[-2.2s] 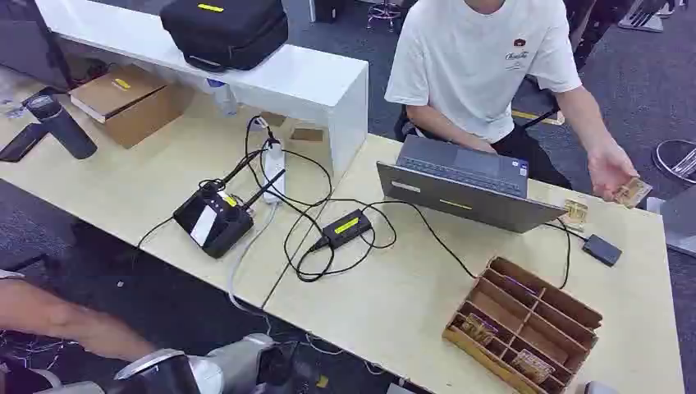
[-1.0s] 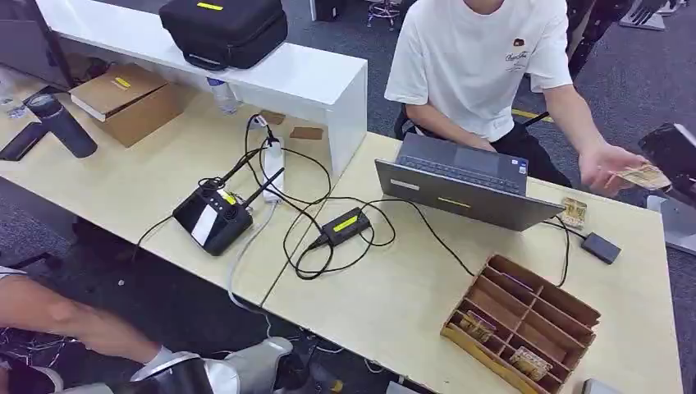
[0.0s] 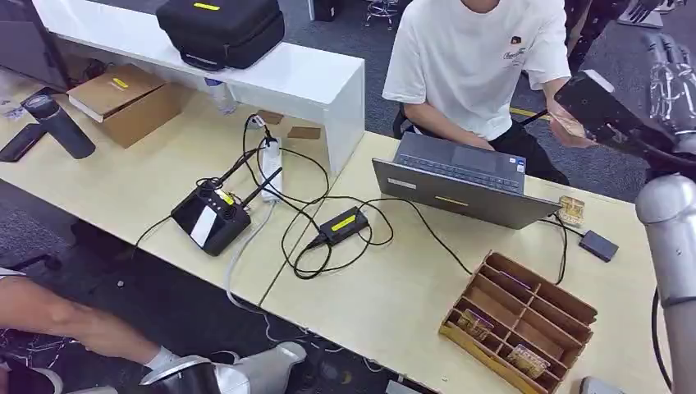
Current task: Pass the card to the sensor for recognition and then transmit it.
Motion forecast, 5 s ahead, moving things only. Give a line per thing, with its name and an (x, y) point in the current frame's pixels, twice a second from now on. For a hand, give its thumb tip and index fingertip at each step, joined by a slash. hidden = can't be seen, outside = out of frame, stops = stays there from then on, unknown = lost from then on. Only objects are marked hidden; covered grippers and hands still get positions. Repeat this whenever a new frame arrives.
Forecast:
gold patterned card: (570, 125) hidden hidden hidden hidden hidden (616, 104) (624, 116) (645, 152) (661, 204) (677, 279)
right robot hand: (636, 98)/(649, 36) (599, 82)/(623, 69) (599, 85)/(620, 72) (604, 82)/(620, 66) (614, 69)/(624, 46) (613, 82)/(623, 67) (616, 95)/(624, 83) (627, 111)/(632, 97) (648, 150)/(654, 134) (659, 170)/(667, 152) outside
human hand on the right: (560, 114)/(568, 136) (572, 118)/(573, 144) (577, 118)/(577, 144) (585, 116)/(584, 143) (596, 112)/(596, 139) (600, 106)/(597, 127) (579, 113)/(575, 128) (524, 136)/(523, 147) (491, 147)/(495, 156) (486, 148)/(490, 156) (475, 141)/(477, 152)

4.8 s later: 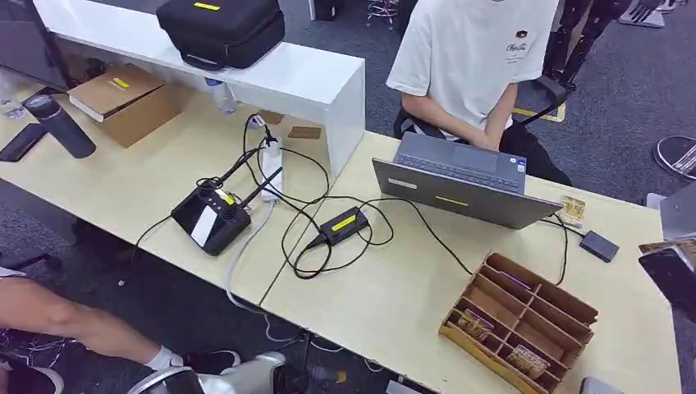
gold patterned card: (670, 253) (687, 319) (681, 340) (675, 361) hidden hidden hidden hidden hidden (619, 320) (538, 211)
human hand on the right: (478, 143)/(480, 152) (470, 139)/(474, 151) (474, 143)/(479, 154) (479, 147)/(483, 157) (481, 149)/(485, 158) (481, 149)/(485, 158) (481, 149)/(485, 158) (481, 149)/(485, 158) (481, 149)/(485, 158) (487, 142)/(493, 151) (497, 131)/(506, 140)

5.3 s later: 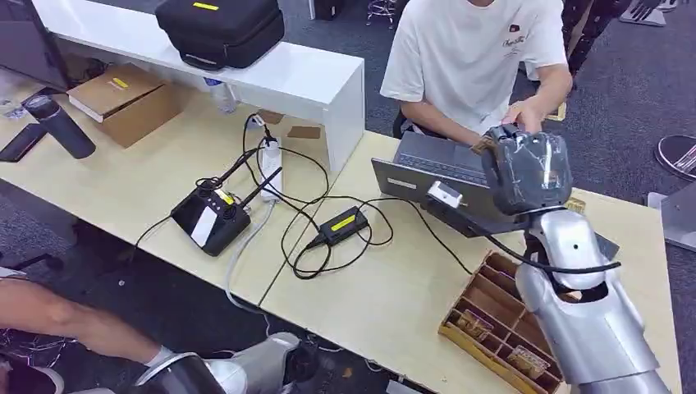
gold patterned card: (489, 145) hidden (531, 151) (557, 181) (572, 205) stops
right robot hand: (487, 151)/(492, 133) (469, 157)/(472, 138) (457, 187)/(460, 127) (455, 231)/(471, 157) (466, 269)/(485, 203) (474, 280)/(485, 218) (479, 280)/(487, 219) (486, 280)/(495, 218) (495, 279)/(502, 212) (503, 278)/(508, 207) (510, 290)/(514, 219)
human hand on the right: (503, 124)/(513, 134) (480, 144)/(487, 153) (522, 148)/(525, 155) (561, 171)/(567, 178) (563, 195)/(581, 208) (555, 204)/(576, 220) (555, 204)/(572, 221) stops

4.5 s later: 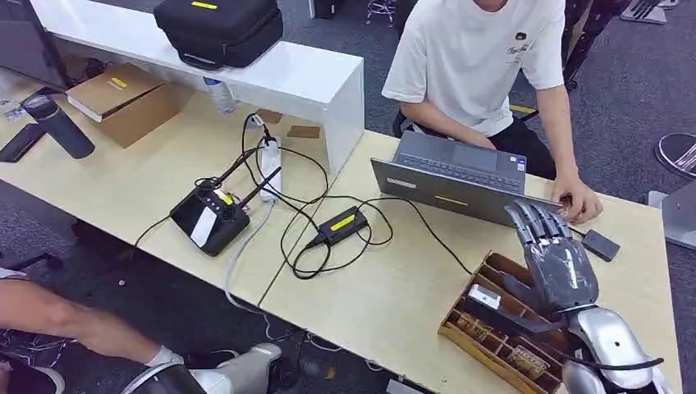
right robot hand: (503, 278)/(508, 207) (510, 290)/(514, 219) (516, 303)/(520, 232) (522, 316)/(526, 245) (502, 314)/(504, 242) (490, 306)/(492, 233) (497, 291)/(506, 222) (500, 289)/(509, 221) (503, 287)/(512, 219) (505, 280)/(511, 237) (507, 275)/(507, 258)

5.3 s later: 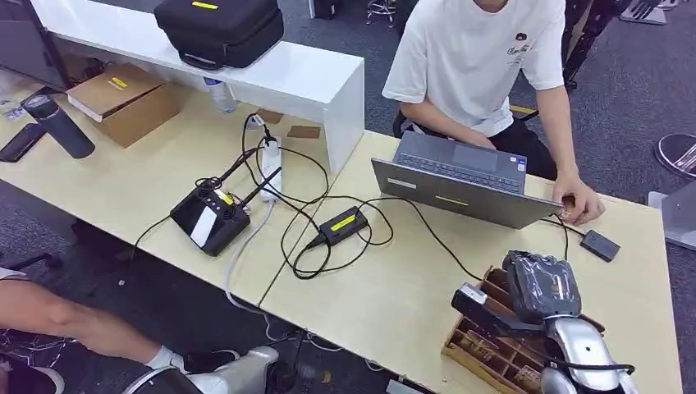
right robot hand: (508, 276)/(507, 260) (508, 276)/(507, 260) (507, 278)/(505, 262) (505, 278)/(502, 264) (504, 275)/(501, 258) (501, 278)/(504, 241) (500, 291)/(515, 224) (511, 291)/(529, 225) (526, 296)/(543, 229) (528, 289)/(533, 252) (530, 281)/(531, 271)

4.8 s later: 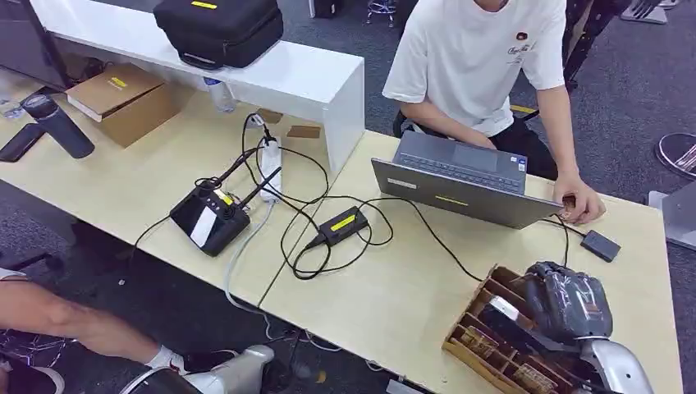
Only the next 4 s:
purple and gold card: (529, 287) (529, 288) (527, 268) (530, 245) (556, 189) (560, 135) (552, 141) hidden (568, 201)
right robot hand: (530, 281)/(531, 271) (530, 282)/(531, 272) (532, 262)/(532, 250) (535, 239)/(535, 226) (564, 187)/(576, 176) (563, 139)/(569, 126) (542, 164)/(556, 120) (569, 190)/(600, 115) outside
human hand on the right: (557, 202)/(568, 219) (557, 202)/(568, 219) (557, 202)/(568, 219) (558, 202)/(570, 217) (569, 156)/(580, 170) (533, 147)/(545, 162) (542, 138)/(547, 153) (570, 173)/(587, 187) (571, 193)/(589, 199)

